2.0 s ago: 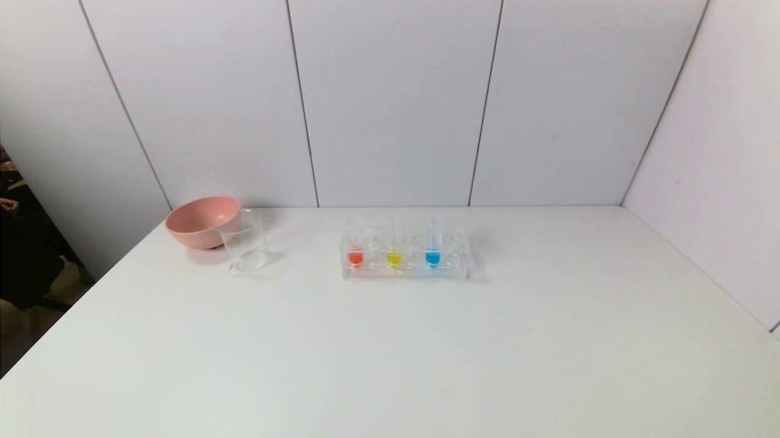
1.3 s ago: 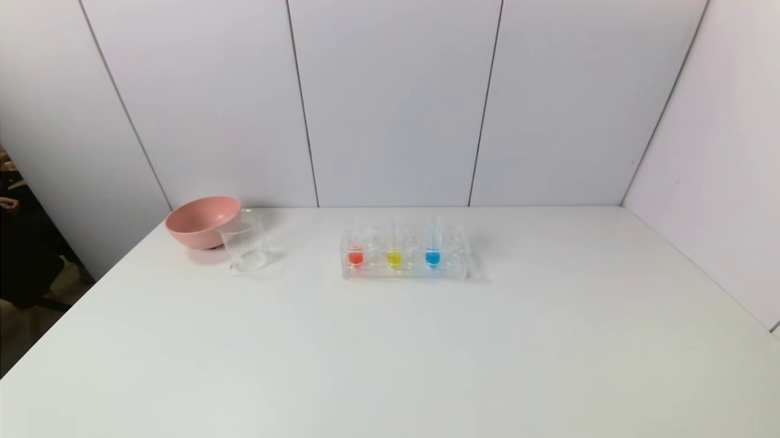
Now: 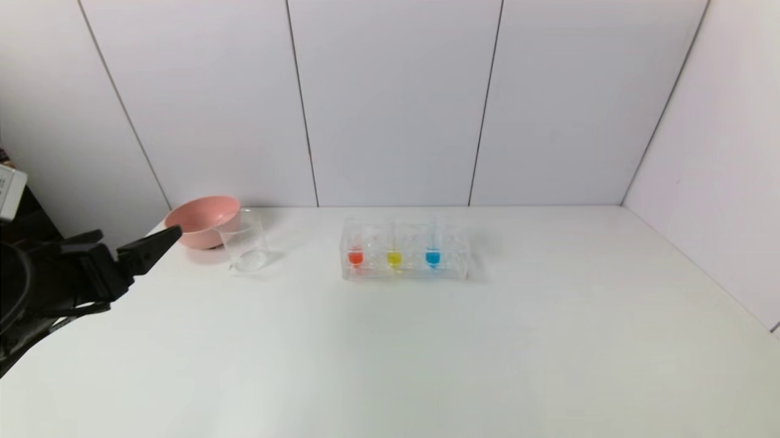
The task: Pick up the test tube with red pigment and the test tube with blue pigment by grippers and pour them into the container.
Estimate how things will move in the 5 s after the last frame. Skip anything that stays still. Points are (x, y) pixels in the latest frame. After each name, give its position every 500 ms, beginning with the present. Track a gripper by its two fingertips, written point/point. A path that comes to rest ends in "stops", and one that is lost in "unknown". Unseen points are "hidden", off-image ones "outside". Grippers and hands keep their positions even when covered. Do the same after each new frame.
test tube with red pigment: (355, 245) (355, 245) (355, 245) hidden hidden hidden hidden hidden hidden (354, 200) (302, 203)
robot's left gripper: (105, 232)/(175, 226) (247, 238)/(299, 243) (308, 241)/(366, 246) (320, 241)/(375, 239) (326, 240)/(377, 240) (328, 235)/(374, 234) (344, 235)/(360, 234) (346, 225)/(360, 225) (343, 194)/(356, 194) (344, 189)/(357, 189) (299, 192)/(311, 193)

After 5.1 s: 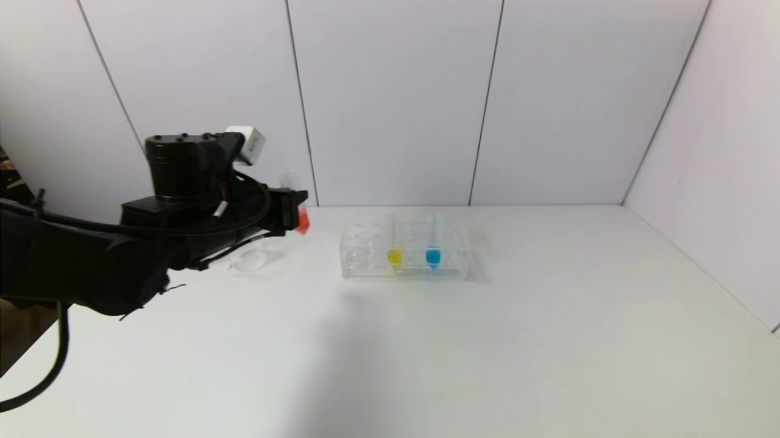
test tube with red pigment: (295, 203) (207, 221) (134, 227) (157, 214) (180, 200) (197, 190) (188, 200) (177, 217) (187, 213) (198, 211) (200, 210)
robot's left gripper: (288, 193)/(300, 194) (201, 210)/(210, 214) (132, 221)/(141, 225) (139, 213)/(148, 217) (177, 189)/(184, 193) (198, 179)/(206, 182) (189, 196)/(197, 200) (179, 208)/(185, 216) (193, 204)/(198, 213) (204, 202)/(208, 212) (202, 204)/(205, 214)

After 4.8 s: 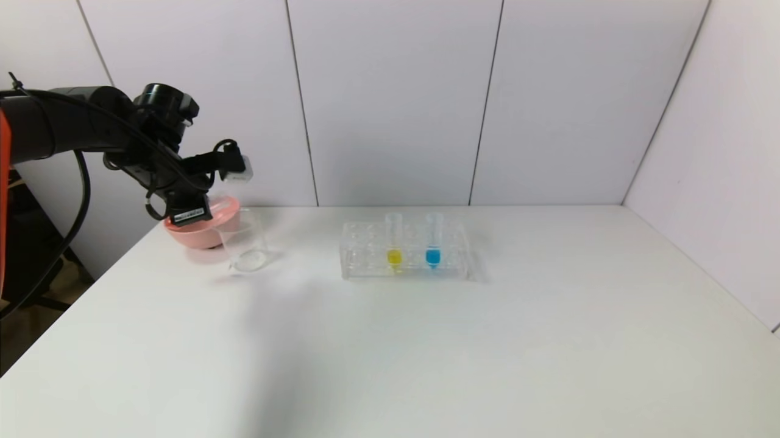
test tube with red pigment: (200, 211) (201, 209) (202, 207) (202, 205) (200, 205) (202, 204) (202, 203) (213, 192) (220, 170) (209, 182) (197, 200)
robot's left gripper: (204, 203)/(207, 214) (202, 203)/(204, 214) (205, 198)/(206, 210) (204, 197)/(205, 208) (198, 198)/(199, 210) (201, 199)/(201, 210) (199, 196)/(199, 208) (216, 193)/(219, 205) (225, 156)/(237, 162) (204, 168)/(218, 170) (159, 194)/(176, 193)

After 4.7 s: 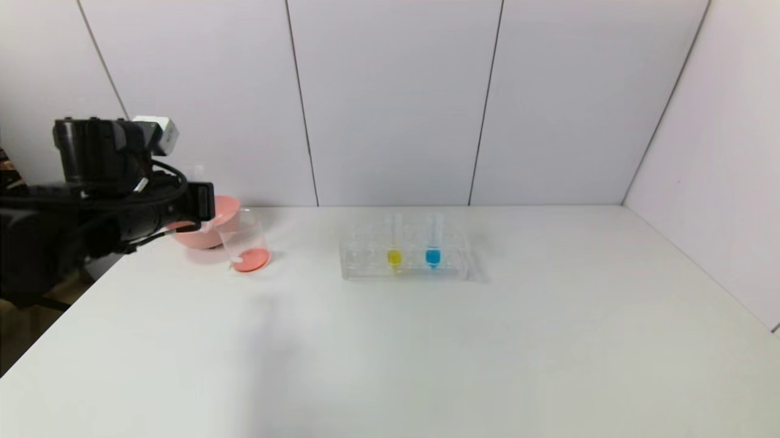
test tube with red pigment: (200, 201) (195, 199) (189, 196) (187, 199) (199, 219) hidden hidden hidden hidden (205, 225) (205, 225)
robot's left gripper: (188, 190)/(203, 190) (135, 185)/(152, 183) (152, 178)/(166, 175) (175, 183)/(188, 180) (175, 186)/(193, 182) (160, 188)/(210, 178) (196, 203)/(254, 199) (280, 245)/(342, 262) (376, 244)/(456, 253) (420, 263)/(490, 268) (417, 252)/(480, 254)

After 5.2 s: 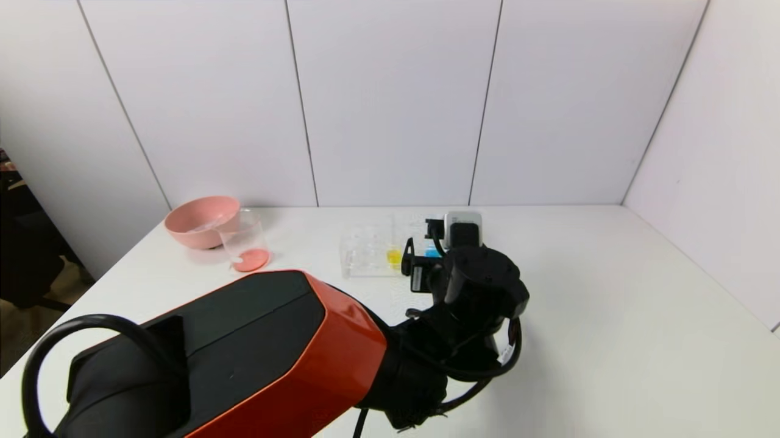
test tube with blue pigment: (434, 242) hidden hidden hidden hidden hidden hidden hidden hidden hidden (323, 224)
robot's left gripper: (416, 242)/(475, 244) (416, 225)/(469, 226) (410, 222)/(457, 224) (409, 224)/(456, 226) (412, 226)/(451, 227) (425, 229)/(438, 229) (426, 227)/(439, 228) (433, 202)/(447, 202) (435, 191)/(450, 191) (431, 193)/(448, 195) (377, 205)/(393, 211)

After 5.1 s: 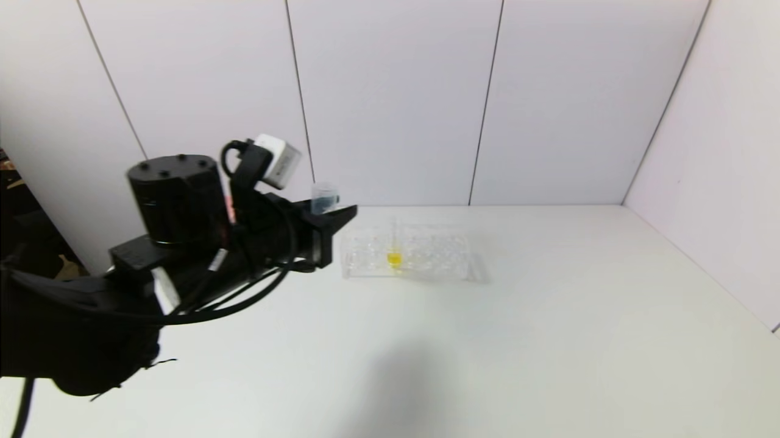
test tube with blue pigment: (323, 224) (170, 223) (118, 226) (148, 199) (166, 182) (176, 193) (178, 201) (180, 203) (181, 204) (187, 206) (193, 207)
robot's left gripper: (339, 203)/(354, 209) (188, 198)/(199, 203) (140, 202)/(149, 208) (166, 180)/(174, 184) (191, 160)/(197, 162) (198, 192)/(205, 197) (199, 195)/(206, 203) (203, 196)/(209, 207) (202, 200)/(207, 211) stops

